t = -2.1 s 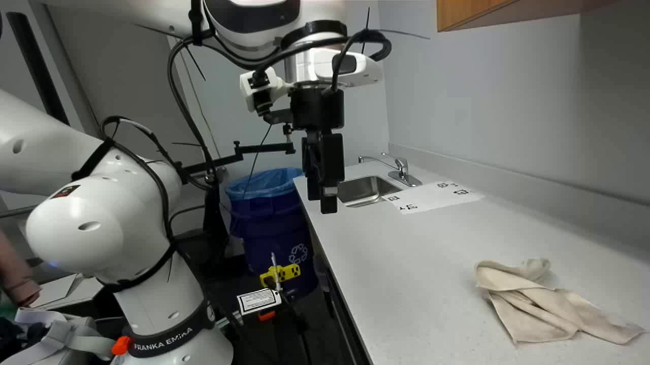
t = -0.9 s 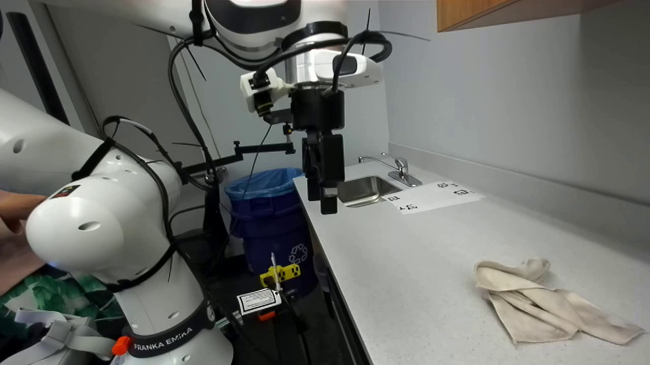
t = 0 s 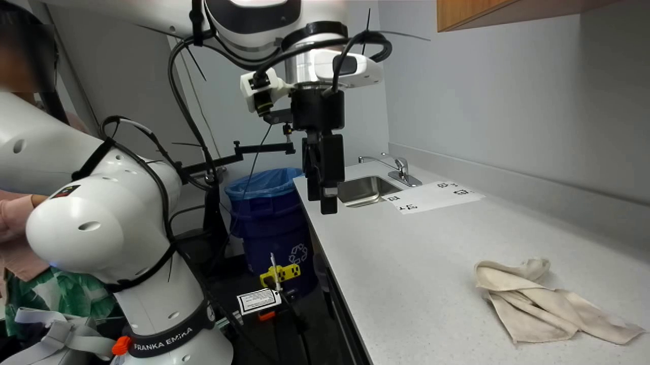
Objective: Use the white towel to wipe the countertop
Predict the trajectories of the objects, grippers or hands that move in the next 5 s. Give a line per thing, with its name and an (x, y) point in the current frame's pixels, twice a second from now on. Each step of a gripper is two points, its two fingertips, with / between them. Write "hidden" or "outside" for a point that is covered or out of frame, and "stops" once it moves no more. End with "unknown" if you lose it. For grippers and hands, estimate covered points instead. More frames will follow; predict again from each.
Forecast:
gripper: (330, 212)/(316, 201) (330, 214)/(317, 203) (368, 213)/(349, 202) (410, 213)/(386, 202) (417, 216)/(394, 204) (437, 223)/(412, 209) (492, 239)/(459, 223) (531, 258)/(495, 238) (545, 292)/(509, 266) (542, 297)/(508, 270) (542, 305)/(511, 280)

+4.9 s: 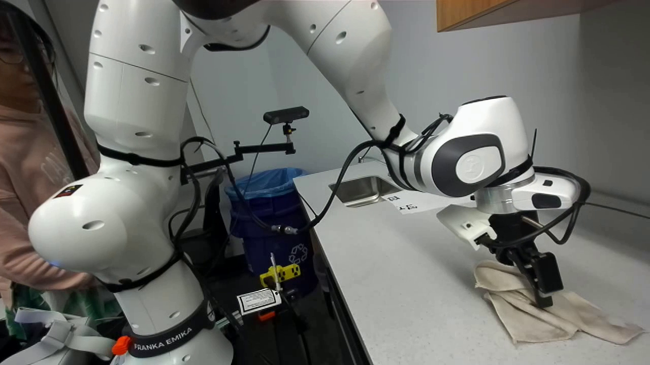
white towel: (545, 303) (543, 301) (535, 286) (498, 236) (459, 221) (441, 235) (445, 245) (447, 248) (456, 253) (480, 270) (507, 290)
gripper: (544, 305)/(511, 278) (534, 298)/(519, 285) (526, 271)/(522, 268) (494, 211)/(491, 210) (451, 203)/(449, 202) (435, 227)/(432, 226) (444, 247)/(441, 246) (441, 246)/(438, 244) (447, 250)/(444, 248) (481, 274)/(478, 271) (510, 299)/(506, 296)

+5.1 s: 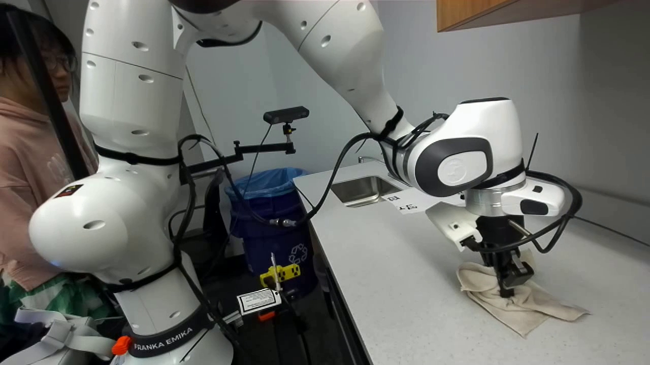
white towel: (514, 295) (469, 266) (425, 236) (428, 239) (485, 275) (518, 303) (467, 263) (429, 241) (424, 239) stops
gripper: (507, 297)/(504, 294) (465, 261)/(462, 260) (421, 237)/(418, 236) (423, 238)/(420, 237) (480, 275)/(477, 273) (514, 304)/(510, 301) (458, 259)/(455, 258) (421, 240)/(418, 239) (427, 238)/(417, 237) (433, 225)/(406, 220) (423, 212)/(394, 205)

